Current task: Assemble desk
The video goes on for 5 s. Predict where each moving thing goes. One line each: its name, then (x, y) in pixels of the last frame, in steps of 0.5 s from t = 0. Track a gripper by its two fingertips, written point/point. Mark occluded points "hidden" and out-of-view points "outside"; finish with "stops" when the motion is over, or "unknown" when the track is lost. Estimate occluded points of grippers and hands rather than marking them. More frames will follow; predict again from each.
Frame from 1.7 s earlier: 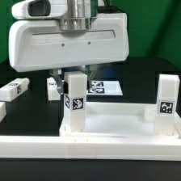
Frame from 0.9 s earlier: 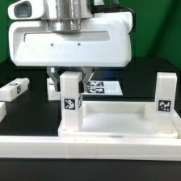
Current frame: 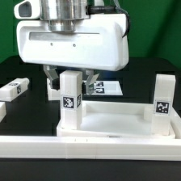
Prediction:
gripper: (59, 89)/(83, 92) (68, 71)/(96, 75) (75, 69)/(104, 72) (83, 71)/(109, 75) (95, 69)/(114, 74) (104, 72)/(111, 80) (107, 73)/(111, 82) (110, 84)/(114, 95) (110, 89)/(114, 101) (107, 98)/(111, 112) (103, 102)/(106, 110)

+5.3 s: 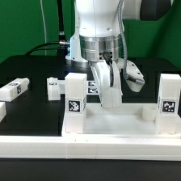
white desk top: (120, 124) (120, 124) (113, 121) (108, 117) (106, 114) (106, 111) (112, 109) (117, 109) (115, 109) (114, 109) (109, 108)
white desk leg: (76, 104) (76, 104) (76, 103) (86, 103) (103, 102) (121, 99) (137, 95) (147, 93) (150, 91) (152, 89) (149, 86)
white desk leg: (168, 105) (168, 105) (162, 100) (155, 92) (150, 86) (143, 78) (136, 74) (129, 73) (122, 72) (115, 71) (102, 71)
gripper: (104, 105)/(105, 107) (104, 105)/(105, 107) (99, 103)/(100, 105) (89, 102)/(90, 104) (81, 102)/(82, 103) (76, 102)/(78, 102) (79, 104)/(82, 104) (81, 106)/(83, 106) (83, 107)/(86, 107) (87, 110)/(89, 110) (86, 111)/(89, 110)

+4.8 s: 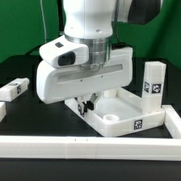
white desk top: (113, 109) (102, 108) (91, 108) (97, 111) (107, 116) (111, 119) stops
white desk leg: (153, 88) (142, 83) (131, 79) (132, 79) (140, 82) (146, 84) stops
white desk leg: (111, 71) (89, 72) (67, 73) (65, 76) (70, 79) (74, 82) stops
gripper: (85, 111)/(88, 110) (89, 115)/(92, 114) (89, 116)/(90, 115) (102, 120)/(102, 119) (118, 127)/(118, 125) (122, 130)/(121, 128) (123, 130)/(122, 119) (109, 101)/(111, 88) (98, 96)/(104, 84) (77, 95)/(97, 86) (69, 92)/(96, 88)

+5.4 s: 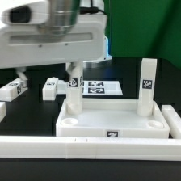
gripper: (28, 85)/(61, 81) (18, 86)/(52, 82) (9, 83)/(41, 80) (9, 84)/(41, 81) (4, 84)/(33, 81) (6, 83)/(33, 80) (17, 86)/(43, 84) (20, 86)/(45, 84) (21, 87)/(46, 85) (21, 87)/(46, 85) (19, 87)/(44, 85)

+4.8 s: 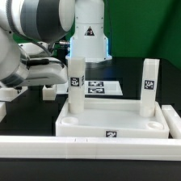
white desk top: (113, 119) (113, 119) (113, 119) (112, 118) (110, 118) (109, 118) (108, 117) stops
white desk leg: (149, 85) (149, 85) (152, 85) (152, 86) (153, 86) (153, 87) (154, 89) (155, 90) stops
white desk leg: (77, 82) (77, 82) (79, 81) (81, 80) (82, 79) (83, 79) (87, 77) (91, 76) stops
white desk leg: (50, 89) (50, 89) (50, 89) (50, 89) (50, 89) (50, 89) (50, 89) (51, 89) (52, 89) (52, 85) (52, 81)
gripper: (22, 87)/(47, 85) (14, 89)/(38, 87) (23, 82)/(48, 82) (25, 81)/(51, 81) (27, 86)/(52, 86) (28, 88)/(53, 88) (32, 88)/(56, 88) (37, 90)/(60, 90) (41, 90)/(57, 90) (44, 90)/(55, 90) (44, 77)/(56, 76)

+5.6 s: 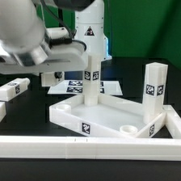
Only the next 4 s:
white desk leg: (53, 76) (47, 77) (43, 73) (46, 69) (68, 71) (90, 72) (111, 72) (122, 75) (134, 78)
gripper: (44, 76)/(55, 76) (38, 70)/(51, 69) (34, 64)/(48, 64) (30, 56)/(45, 57) (55, 56)/(70, 56) (65, 56)/(81, 57) (101, 55)/(118, 55) (105, 55)/(122, 55) (125, 57)/(143, 57)

